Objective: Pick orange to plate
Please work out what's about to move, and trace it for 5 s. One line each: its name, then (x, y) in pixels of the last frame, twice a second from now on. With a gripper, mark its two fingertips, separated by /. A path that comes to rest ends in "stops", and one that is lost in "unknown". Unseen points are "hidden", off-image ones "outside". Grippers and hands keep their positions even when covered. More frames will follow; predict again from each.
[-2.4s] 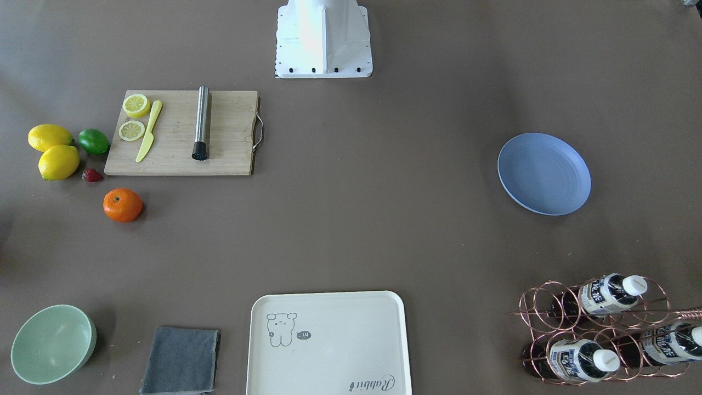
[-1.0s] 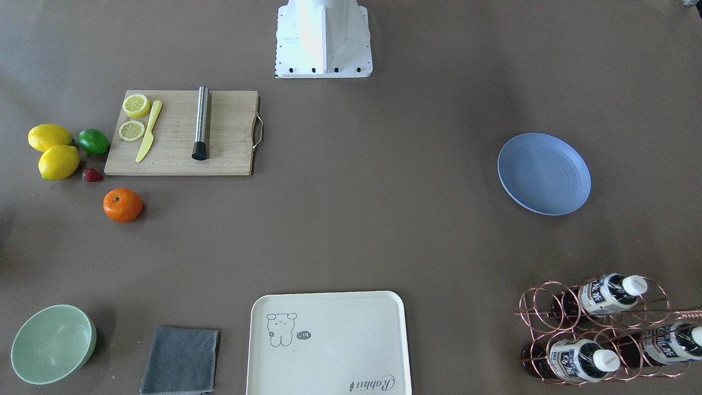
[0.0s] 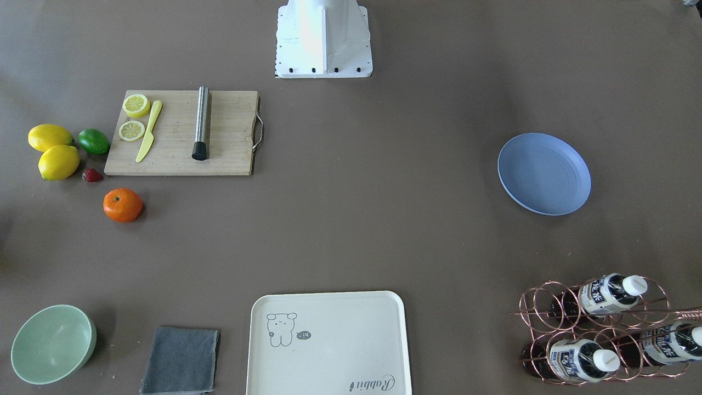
blue plate: (544, 173) (544, 173) (544, 173) (544, 173) (544, 173) (544, 173) (544, 173) (544, 173) (529, 175) (506, 177) (439, 168)
robot's left gripper: outside outside outside outside/(692, 145) (681, 164)/(644, 157) (640, 179)/(604, 173) (617, 187)/(585, 181) (597, 188)/(569, 182) (573, 183)/(571, 183) (549, 184)/(547, 184) (458, 163)/(456, 163)

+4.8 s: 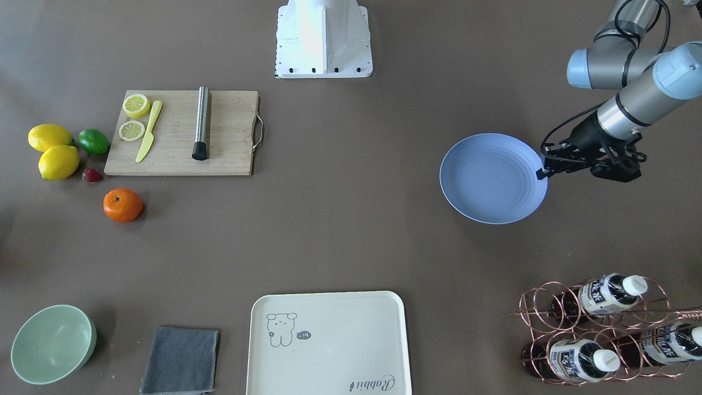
blue plate: (494, 178) (379, 158) (329, 154) (322, 158) stops
orange: (123, 205) (123, 205) (123, 205) (123, 205) (123, 205) (123, 205) (123, 205) (123, 205) (123, 205) (135, 202) (149, 199)
robot's left gripper: (512, 172)/(511, 172) (406, 151)/(404, 151) (370, 148)/(368, 147) (366, 157)/(364, 157) (384, 159)/(357, 156) (408, 155)/(374, 152) (413, 158)/(379, 156) (415, 159)/(380, 157) (415, 160)/(381, 157) (417, 160)/(382, 158) (425, 161)/(391, 159)
robot's right gripper: outside outside outside outside outside (48, 160)/(7, 173) (118, 178)/(78, 188) (138, 191)/(98, 201) (141, 196)/(101, 206) (141, 200)/(104, 208) (141, 204)/(107, 212)

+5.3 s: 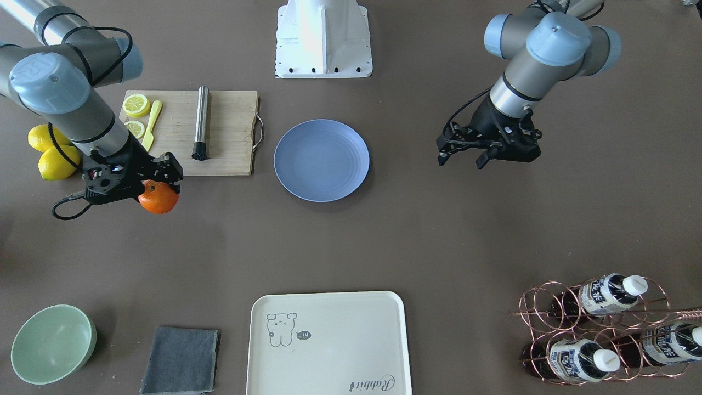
orange: (158, 196) (262, 153) (286, 148) (302, 147) (315, 146) stops
robot's left gripper: (473, 169)/(437, 166) (553, 184)/(514, 177) (575, 188)/(536, 181) (584, 187)/(544, 181) (584, 187)/(545, 180) (585, 186)/(546, 180) (589, 186)/(550, 180) (642, 176)/(605, 171) outside/(662, 156) outside outside
robot's right gripper: (173, 193)/(139, 200) (280, 151)/(249, 156) (325, 136)/(295, 140) (332, 144)/(302, 147) (330, 147)/(301, 150) (332, 147)/(299, 150) (332, 147)/(295, 151) (245, 163)/(203, 169) (90, 166)/(43, 178) outside outside

